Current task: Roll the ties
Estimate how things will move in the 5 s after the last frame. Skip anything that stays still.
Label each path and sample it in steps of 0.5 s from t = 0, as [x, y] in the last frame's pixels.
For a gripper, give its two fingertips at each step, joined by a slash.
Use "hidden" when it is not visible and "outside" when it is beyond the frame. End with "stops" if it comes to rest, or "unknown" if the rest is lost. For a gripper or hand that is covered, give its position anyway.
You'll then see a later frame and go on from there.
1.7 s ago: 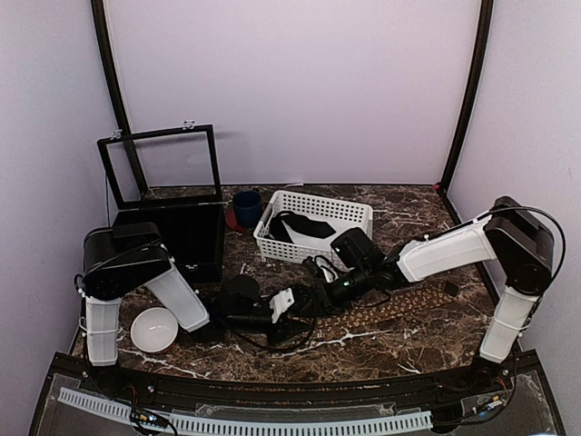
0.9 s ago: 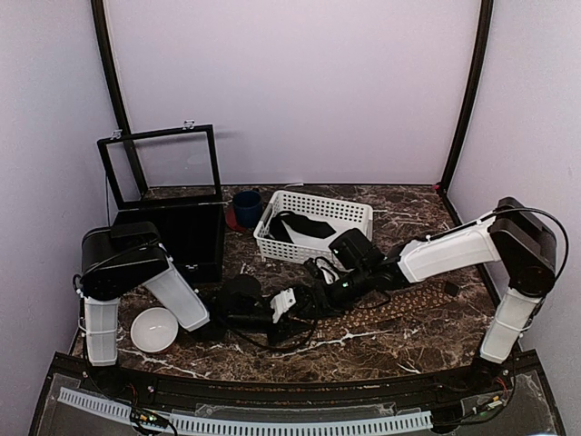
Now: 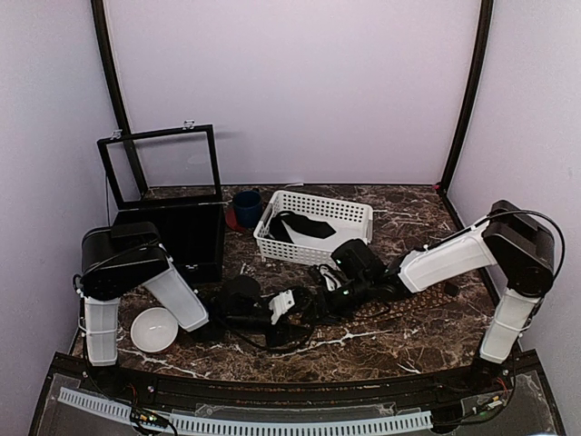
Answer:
brown patterned tie: [379, 311] [379, 311] [379, 311] [379, 311] [376, 311] [374, 311] [374, 311] [374, 311] [374, 311] [370, 312] [366, 312]
robot's left gripper: [305, 315]/[310, 331] [304, 317]/[308, 329] [297, 312]/[303, 336] [316, 313]/[319, 325] [308, 316]/[311, 325] [306, 317]/[309, 326] [305, 315]/[308, 326] [298, 310]/[306, 337] [317, 312]/[323, 328] [310, 317]/[314, 330] [306, 313]/[313, 337]
robot's right gripper: [303, 321]/[303, 321] [316, 316]/[316, 316] [323, 319]/[323, 319] [322, 319]/[322, 319] [308, 307]/[317, 310] [304, 314]/[311, 315] [306, 315]/[306, 315] [311, 316]/[311, 316] [310, 313]/[310, 313] [319, 317]/[320, 317] [324, 322]/[324, 322]

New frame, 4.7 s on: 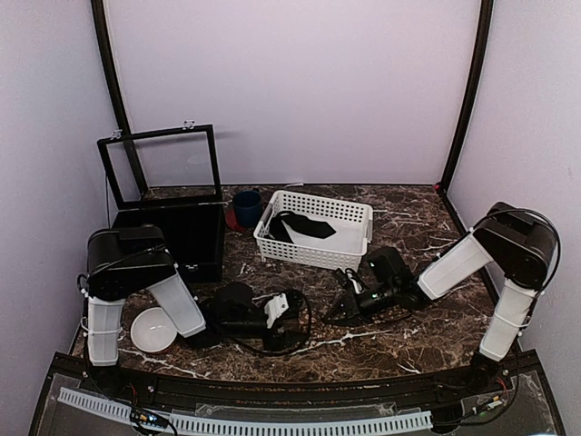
robot's left gripper: [303, 315]/[309, 335] [314, 314]/[319, 327] [307, 316]/[310, 324] [302, 311]/[309, 332] [307, 311]/[316, 336] [316, 318]/[319, 328] [314, 319]/[317, 330] [310, 315]/[318, 340] [322, 315]/[325, 324] [317, 315]/[320, 325] [305, 314]/[312, 336]
robot's right gripper: [324, 322]/[324, 322] [323, 321]/[323, 321] [311, 309]/[320, 312] [314, 318]/[314, 318] [325, 319]/[325, 319] [323, 312]/[331, 315] [314, 317]/[315, 317] [323, 316]/[323, 316] [324, 313]/[330, 315] [317, 313]/[326, 315] [321, 315]/[322, 315]

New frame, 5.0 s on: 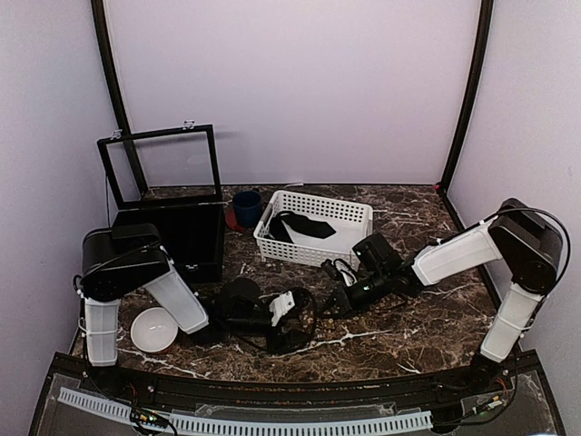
robot's left gripper: [306, 314]/[313, 335] [315, 307]/[323, 331] [319, 320]/[321, 328] [314, 324]/[316, 332] [304, 317]/[308, 326] [306, 315]/[310, 325] [306, 316]/[310, 326] [306, 314]/[311, 327] [295, 313]/[303, 340] [304, 311]/[311, 339] [324, 307]/[328, 326]
robot's right gripper: [321, 315]/[322, 315] [322, 316]/[322, 316] [324, 311]/[329, 311] [335, 312]/[337, 312] [336, 316]/[337, 316] [332, 308]/[341, 309] [310, 312]/[320, 314] [313, 317]/[313, 317] [324, 320]/[324, 320] [333, 318]/[333, 318] [333, 318]/[333, 318]

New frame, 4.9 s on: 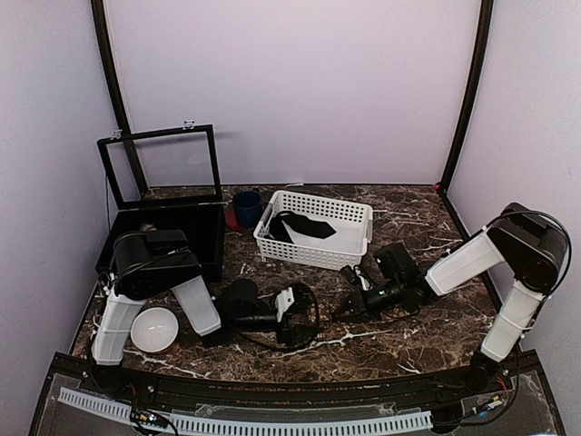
robot's left gripper: [318, 305]/[323, 329] [319, 316]/[320, 323] [313, 315]/[315, 323] [311, 313]/[315, 328] [307, 310]/[314, 337] [323, 306]/[331, 332] [326, 321]/[327, 328] stops
robot's right gripper: [333, 318]/[333, 318] [336, 309]/[344, 312] [318, 307]/[327, 310] [323, 314]/[323, 314] [337, 317]/[337, 317] [339, 316]/[339, 316] [343, 299]/[351, 301] [355, 295]/[367, 297] [347, 299]/[358, 297] [353, 298]/[353, 298] [354, 293]/[361, 292]

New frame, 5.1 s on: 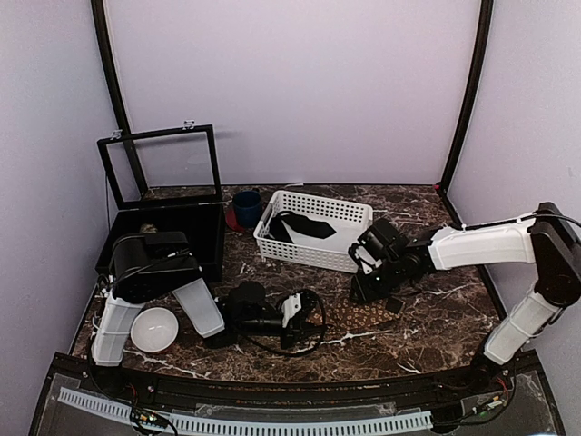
robot's left gripper: [326, 322]/[326, 328] [326, 322]/[327, 328] [326, 322]/[326, 328] [325, 321]/[326, 327] [320, 320]/[321, 326] [316, 308]/[317, 313] [313, 316]/[315, 321] [313, 316]/[315, 322] [313, 315]/[315, 322] [312, 313]/[315, 325] [308, 312]/[314, 335]
robot's right gripper: [351, 298]/[363, 295] [348, 299]/[363, 294] [350, 297]/[350, 297] [354, 293]/[354, 293] [363, 311]/[363, 311] [358, 310]/[358, 310] [357, 312]/[363, 311] [338, 292]/[353, 292] [315, 307]/[326, 308] [319, 308]/[319, 308] [328, 312]/[328, 312]

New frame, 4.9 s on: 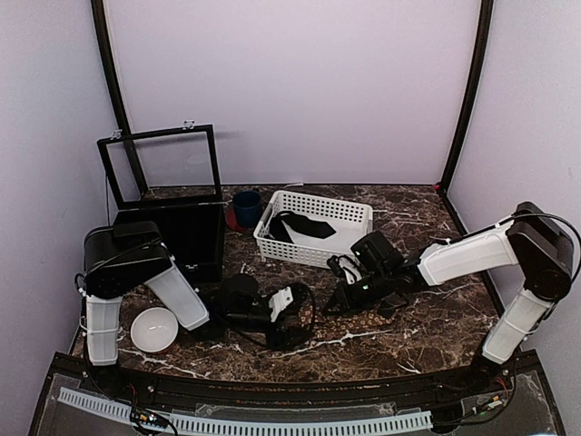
robot's left gripper: [307, 311]/[314, 334] [319, 307]/[327, 330] [329, 314]/[333, 324] [318, 316]/[320, 323] [317, 316]/[320, 324] [317, 317]/[319, 324] [317, 317]/[319, 324] [317, 314]/[321, 328] [307, 313]/[314, 342] [318, 302]/[325, 334] [329, 317]/[330, 330]
robot's right gripper: [326, 312]/[326, 312] [338, 311]/[338, 311] [339, 310]/[339, 310] [327, 303]/[342, 305] [328, 314]/[329, 314] [336, 319]/[339, 320] [324, 312]/[335, 316] [327, 317]/[327, 317] [334, 318]/[334, 318] [336, 317]/[336, 317] [335, 311]/[335, 311]

